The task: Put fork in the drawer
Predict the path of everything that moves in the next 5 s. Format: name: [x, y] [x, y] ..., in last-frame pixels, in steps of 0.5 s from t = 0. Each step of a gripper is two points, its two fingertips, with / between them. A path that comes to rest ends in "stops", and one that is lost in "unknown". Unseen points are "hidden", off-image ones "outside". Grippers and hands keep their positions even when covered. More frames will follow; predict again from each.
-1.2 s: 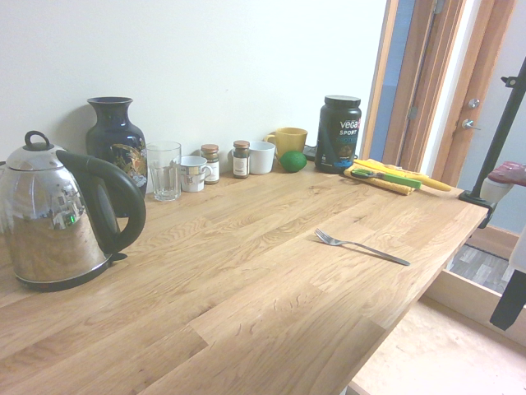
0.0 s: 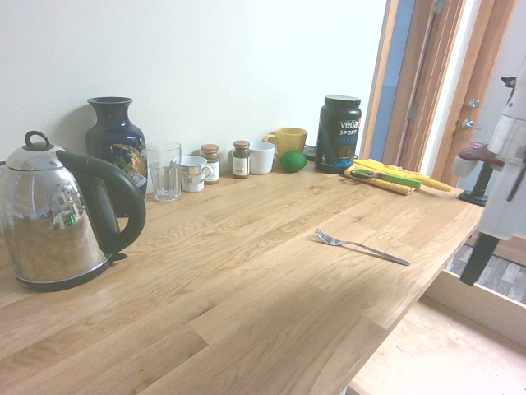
silver metal fork: [360, 246] [360, 246] [360, 246] [360, 246] [360, 246] [360, 246] [358, 246] [355, 245] [354, 235] [354, 219] [362, 208]
white robot gripper with black fingers: [466, 282]/[476, 267] [417, 259]/[430, 241] [382, 250]/[396, 232] [365, 251]/[379, 234] [363, 252]/[376, 237] [360, 254]/[372, 240] [355, 252]/[364, 241] [350, 249]/[355, 242] [347, 238]/[351, 233] [345, 222]/[350, 218] [353, 211]/[357, 207]

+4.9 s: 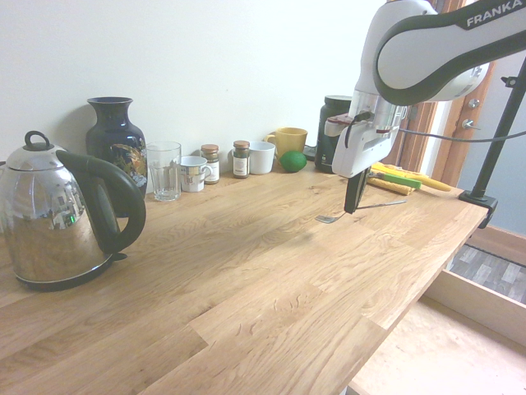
silver metal fork: [358, 209] [394, 217] [446, 242] [492, 267] [518, 297] [524, 319] [522, 346] [513, 368] [503, 380] [493, 392] [491, 393]
white robot gripper with black fingers: [349, 212]/[353, 208] [383, 220]/[387, 216] [433, 245]/[438, 240] [480, 271]/[485, 265] outside outside [511, 361]/[516, 355] [507, 367]/[513, 359] [501, 375]/[507, 366] [494, 384]/[501, 373] [490, 381]/[500, 360]

